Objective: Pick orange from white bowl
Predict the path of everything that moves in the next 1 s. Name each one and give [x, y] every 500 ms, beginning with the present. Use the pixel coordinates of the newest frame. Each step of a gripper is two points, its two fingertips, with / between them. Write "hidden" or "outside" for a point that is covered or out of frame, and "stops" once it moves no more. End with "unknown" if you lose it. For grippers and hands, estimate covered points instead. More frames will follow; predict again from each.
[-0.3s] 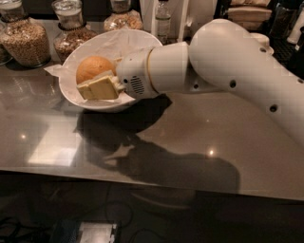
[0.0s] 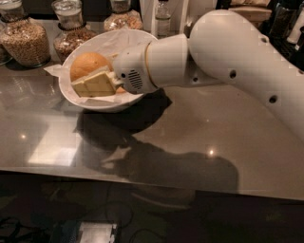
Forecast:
large orange: [91, 73] [82, 55] [75, 52]
robot gripper: [76, 89]/[85, 63] [67, 80]/[77, 44] [57, 84]/[69, 39]

